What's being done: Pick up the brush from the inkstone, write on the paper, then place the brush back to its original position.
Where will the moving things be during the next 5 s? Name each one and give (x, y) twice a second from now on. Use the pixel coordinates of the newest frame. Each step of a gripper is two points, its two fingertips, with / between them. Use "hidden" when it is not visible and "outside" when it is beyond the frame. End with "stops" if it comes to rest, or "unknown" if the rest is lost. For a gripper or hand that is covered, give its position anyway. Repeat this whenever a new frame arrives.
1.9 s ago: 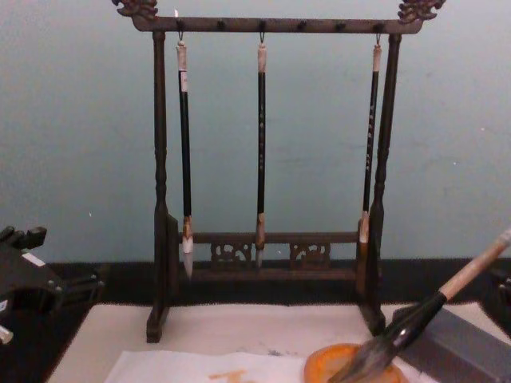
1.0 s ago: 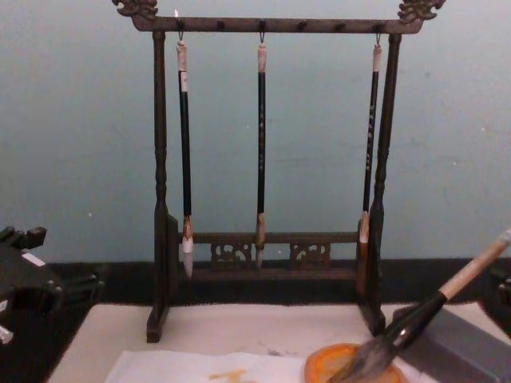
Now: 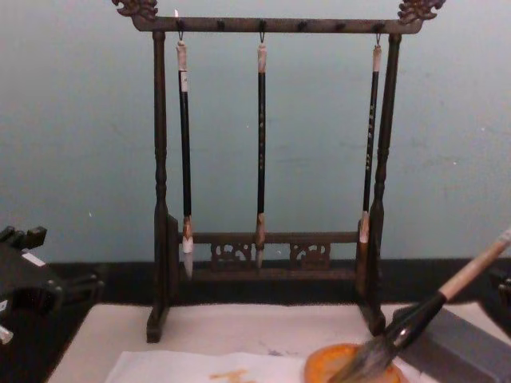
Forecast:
robot's right gripper: (495, 271)/outside (495, 271)/outside (500, 267)/outside (498, 263)/outside (484, 247)/outside (469, 237)/outside (449, 236)/(488, 275) (450, 236)/(488, 274) (457, 244)/(480, 266) (467, 252)/(475, 259) (467, 252)/(475, 259)

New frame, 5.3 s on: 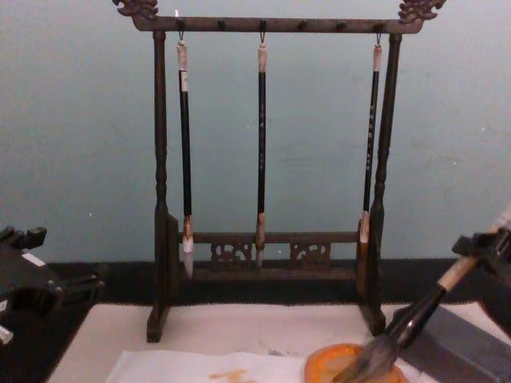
large calligraphy brush with wooden handle: (433, 298) (422, 242) (388, 205) (338, 211) (298, 227) (280, 241) (273, 246) (270, 250) (272, 257) (282, 259) (291, 259)
robot's right gripper: (466, 244)/(473, 251) (456, 185)/(463, 192) (406, 134)/(415, 136) (342, 140)/(352, 138) (294, 161)/(304, 156) (271, 181)/(282, 174) (262, 191)/(272, 183) (258, 191)/(268, 183) (259, 199)/(269, 191) (267, 203)/(277, 194) (276, 202)/(285, 194)

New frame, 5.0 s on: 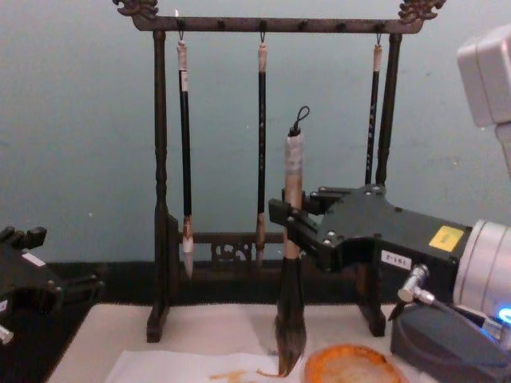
large calligraphy brush with wooden handle: (291, 259) (298, 256) (306, 226) (354, 210) (413, 199) (438, 230) (432, 247) (431, 265) (430, 282) (429, 297) (429, 301)
robot's right gripper: (276, 202)/(285, 194) (282, 202)/(292, 193) (289, 171)/(299, 163) (376, 113)/(386, 111) (442, 129)/(450, 133) (473, 167)/(479, 174) (474, 191)/(478, 199) (474, 217)/(478, 227) (474, 239)/(479, 248) (471, 247)/(475, 257) (468, 252)/(473, 262)

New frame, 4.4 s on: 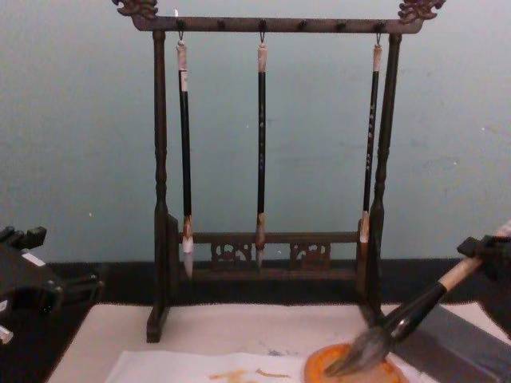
large calligraphy brush with wooden handle: (430, 297) (429, 300) (428, 303) (428, 306) stops
robot's right gripper: (472, 246)/(476, 255) (468, 252)/(473, 261) (469, 255)/(474, 264) (464, 248)/(474, 267) (457, 237)/(480, 277) (458, 233)/(484, 281) (493, 239)/outside (493, 221)/outside (442, 232)/(508, 215) (425, 252)/(489, 222) (425, 251)/(490, 221)

